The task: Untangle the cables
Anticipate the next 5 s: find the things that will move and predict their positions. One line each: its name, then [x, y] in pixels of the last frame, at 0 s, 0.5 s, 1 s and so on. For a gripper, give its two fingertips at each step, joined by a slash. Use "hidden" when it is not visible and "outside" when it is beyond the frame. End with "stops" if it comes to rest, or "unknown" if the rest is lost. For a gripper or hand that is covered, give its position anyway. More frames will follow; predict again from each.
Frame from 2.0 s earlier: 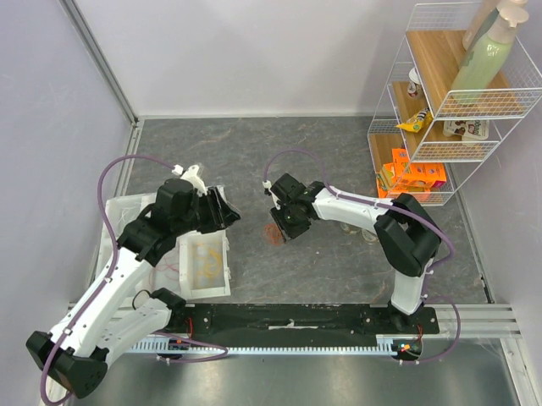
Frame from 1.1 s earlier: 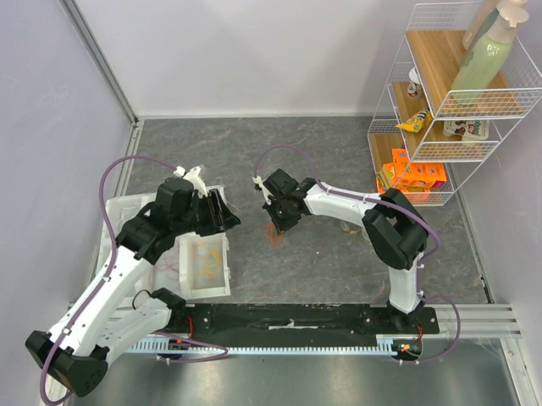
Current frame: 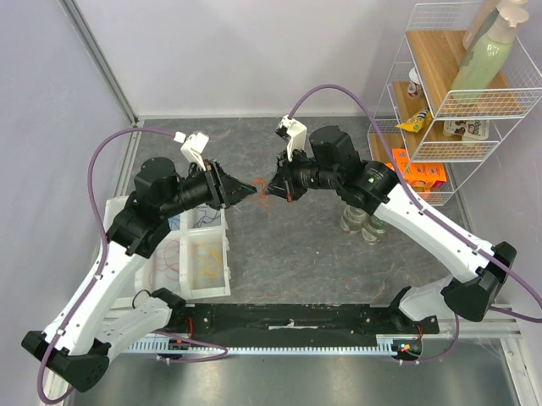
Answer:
orange cable: [261, 192] [257, 192] [257, 199] stops
robot's left gripper: [250, 187]/[255, 188] [239, 174]/[247, 174] [258, 187]/[264, 185] [257, 188]/[263, 187] [250, 184]/[256, 181] [254, 188]/[259, 186] [258, 191]/[259, 190] [246, 187]/[250, 183] [249, 196]/[252, 192] [233, 199]/[237, 196] [245, 204]/[249, 202]

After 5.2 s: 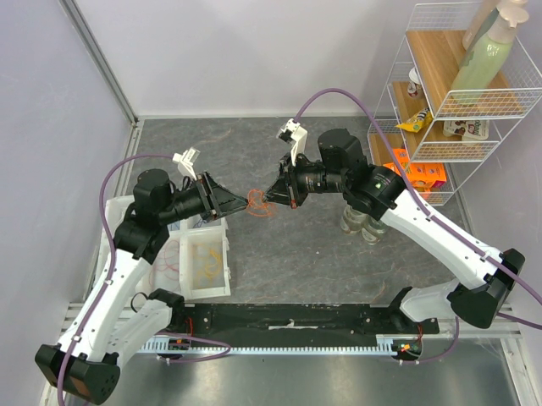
orange cable: [260, 203] [259, 204] [258, 203] [258, 202] [256, 201] [254, 187] [249, 178] [239, 182] [249, 203] [257, 221] [255, 227]
robot's left gripper: [245, 204]/[249, 201] [241, 208]/[246, 206] [233, 209]/[240, 209] [240, 203]/[245, 203] [248, 205]/[252, 205] [225, 192]/[225, 192] [158, 194]/[158, 194] [148, 185]/[148, 185] [232, 186]/[232, 186] [248, 197]/[248, 197] [250, 201]/[250, 201]
robot's right gripper: [263, 197]/[263, 197] [262, 197]/[262, 197] [261, 198]/[261, 198] [261, 198]/[261, 198] [260, 196]/[260, 196] [274, 183]/[274, 183] [354, 150]/[354, 150] [337, 155]/[337, 155] [269, 201]/[269, 201] [260, 201]/[260, 201] [258, 204]/[258, 204]

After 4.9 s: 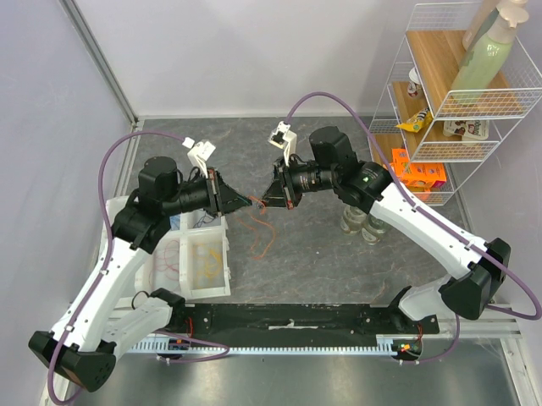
orange cable: [255, 227] [256, 228] [257, 228] [269, 225] [231, 217] [162, 204] [94, 192] [117, 225] [146, 256] hidden hidden
robot's left gripper: [250, 201]/[250, 201] [247, 202]/[247, 202] [250, 204]/[250, 204] [252, 210]/[252, 210] [240, 209]/[240, 209] [165, 207]/[165, 207] [76, 174]/[76, 174] [113, 197]/[113, 197] [80, 192]/[80, 192] [91, 200]/[91, 200] [101, 230]/[101, 230]
robot's right gripper: [258, 204]/[258, 204] [258, 209]/[258, 209] [255, 212]/[255, 212] [255, 212]/[255, 212] [251, 206]/[257, 200] [291, 187]/[310, 184] [290, 196]/[308, 192] [291, 198]/[310, 194] stops

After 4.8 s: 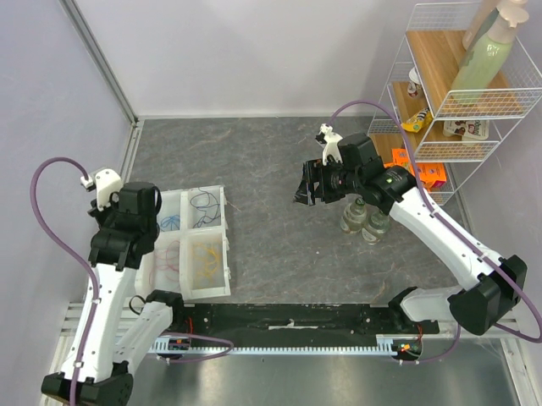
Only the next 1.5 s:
robot's left gripper: [101, 222]/[101, 222] [115, 247]/[115, 247] [124, 263]/[124, 262] [116, 239]/[130, 216]

